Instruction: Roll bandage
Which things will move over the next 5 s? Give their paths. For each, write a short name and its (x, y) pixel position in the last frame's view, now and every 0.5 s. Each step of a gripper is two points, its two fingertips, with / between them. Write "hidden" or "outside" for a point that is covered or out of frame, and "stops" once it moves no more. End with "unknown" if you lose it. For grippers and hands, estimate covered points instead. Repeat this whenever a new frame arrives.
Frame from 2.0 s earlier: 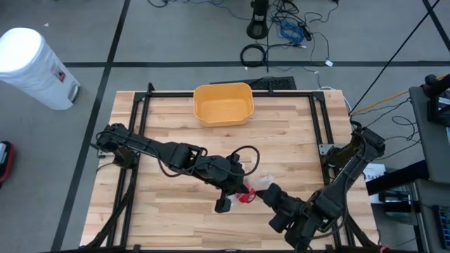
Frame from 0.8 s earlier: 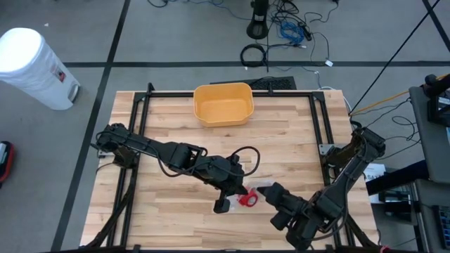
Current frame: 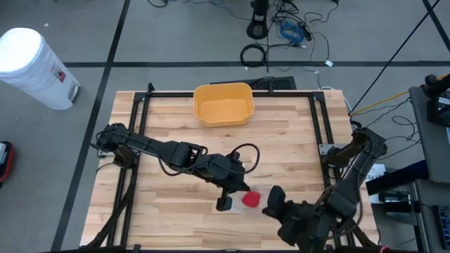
clear zip bag: (251, 199) (253, 210) (249, 196) (247, 204) (247, 203) (246, 202) (247, 202) (248, 204) (249, 208) stops
red tape dispenser: (251, 199) (252, 218) (238, 202) (244, 206) (242, 206) (241, 206) (242, 207) (243, 206) (247, 209) stops
dark green bandage roll: hidden (265, 217) hidden (262, 212) (255, 204) (253, 202) (255, 203) (256, 202) (261, 205) stops
robot's left gripper: (249, 189)/(249, 189) (249, 196)/(249, 196) (246, 196)/(246, 196) (242, 197)/(242, 197) (242, 198)/(242, 198) (242, 198)/(242, 198) (242, 201)/(241, 205) (228, 199)/(228, 215) (211, 202)/(214, 216) (218, 211)/(221, 225) (225, 209)/(228, 223)
robot's right gripper: (262, 209)/(262, 209) (264, 205)/(264, 205) (274, 214)/(271, 208) (272, 203)/(269, 193) (266, 201)/(263, 189) (261, 201)/(259, 193) (260, 196)/(260, 196) (262, 195)/(262, 195) (266, 200)/(266, 200) stops

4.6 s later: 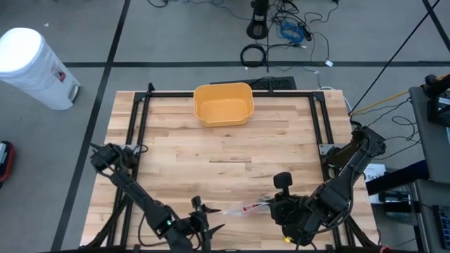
clear zip bag: (250, 209) (249, 209) (249, 209) (248, 212) (245, 221) (240, 222) (239, 219) (239, 217) (239, 216) (241, 215) (242, 214)
red tape dispenser: (248, 209) (248, 209) (248, 209) (246, 212) (241, 219) (239, 220) hidden hidden hidden hidden hidden
dark green bandage roll: (262, 205) (262, 205) (262, 205) (259, 211) (251, 224) hidden hidden hidden hidden hidden hidden
robot's left gripper: (221, 210)/(224, 224) (225, 210)/(227, 223) (225, 213)/(227, 218) (227, 214)/(227, 214) (226, 213)/(226, 213) (226, 208)/(226, 208) (225, 210)/(225, 210) (225, 210)/(225, 210) (225, 211)/(225, 211) (224, 213)/(224, 213) (222, 215)/(222, 215)
robot's right gripper: (266, 201)/(266, 201) (267, 202)/(267, 202) (267, 202)/(267, 202) (267, 202)/(267, 202) (262, 213)/(260, 206) (251, 214)/(249, 201) (225, 218)/(222, 205) (223, 214)/(221, 204) (223, 210)/(223, 209) (229, 211)/(228, 211) (241, 211)/(240, 211)

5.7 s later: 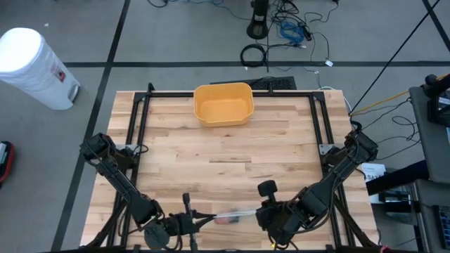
clear zip bag: (236, 215) (234, 215) (234, 216) (233, 218) (233, 218) (234, 216) (236, 205) (238, 168) (235, 125) (232, 99) (231, 99)
red tape dispenser: (221, 220) (217, 220) (215, 220) (213, 221) (213, 220) (215, 219) (223, 205) (229, 171) (230, 132) (227, 107) (223, 107)
dark green bandage roll: (233, 218) (228, 218) (227, 218) (224, 221) (224, 220) (227, 218) (235, 209) (242, 175) (243, 135) (239, 110) (235, 109)
robot's left gripper: (216, 218)/(216, 218) (211, 217)/(211, 217) (211, 216)/(211, 216) (211, 216)/(211, 216) (211, 216)/(211, 216) (211, 215)/(211, 215) (226, 201)/(226, 201) (232, 145)/(232, 145) (221, 92)/(221, 92) (215, 76)/(215, 76) (212, 80)/(212, 80)
robot's right gripper: (259, 212)/(259, 211) (264, 211)/(263, 210) (267, 215)/(265, 205) (271, 218)/(271, 208) (262, 218)/(262, 209) (258, 213)/(258, 213) (260, 204)/(260, 203) (259, 156)/(259, 156) (255, 105)/(255, 104) (247, 82)/(247, 82) (238, 81)/(239, 80)

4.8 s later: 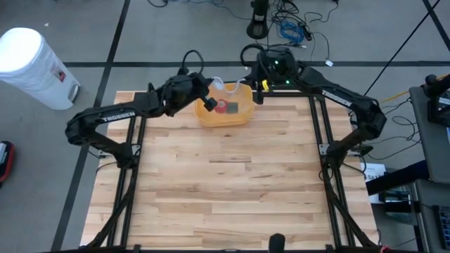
clear zip bag: (231, 98) (231, 100) (228, 99) (226, 99) (222, 99) (219, 98) (215, 98) stops
red tape dispenser: (221, 106) (227, 109) (221, 109) (216, 110) (214, 111) (213, 111) stops
dark green bandage roll: (232, 108) (240, 112) (233, 113) (226, 114) (224, 114) (222, 114) stops
robot's left gripper: (213, 79)/(213, 79) (209, 81)/(210, 81) (205, 79)/(205, 79) (204, 80)/(204, 80) (201, 76)/(205, 81) (206, 80)/(213, 87) (208, 103)/(208, 104) (200, 128)/(200, 128) (206, 148)/(206, 148) (197, 137)/(197, 137) (192, 140)/(192, 140)
robot's right gripper: (240, 81)/(240, 80) (239, 83)/(239, 83) (240, 82)/(240, 81) (244, 79)/(244, 76) (244, 79)/(245, 74) (255, 88)/(256, 83) (270, 101)/(270, 101) (289, 119)/(289, 119) (292, 134)/(292, 134) (279, 134)/(279, 134) (276, 136)/(276, 136)

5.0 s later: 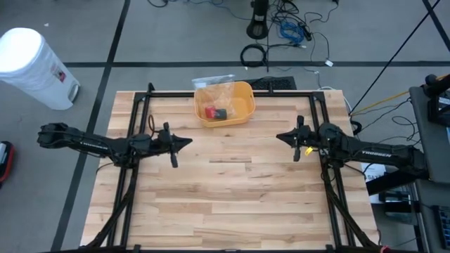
robot's left gripper: (192, 140)/(192, 140) (188, 141)/(188, 141) (187, 141)/(187, 141) (184, 146)/(184, 146) (180, 144)/(180, 144) (177, 145)/(177, 145) stops
robot's right gripper: (276, 136)/(276, 136) (276, 134)/(276, 134) (276, 132)/(276, 132) (279, 131)/(279, 131) (279, 133)/(279, 133) (280, 132)/(280, 132) (282, 135)/(282, 135) (282, 137)/(282, 137) (283, 139)/(283, 139) (281, 142)/(281, 142) (282, 148)/(282, 148)

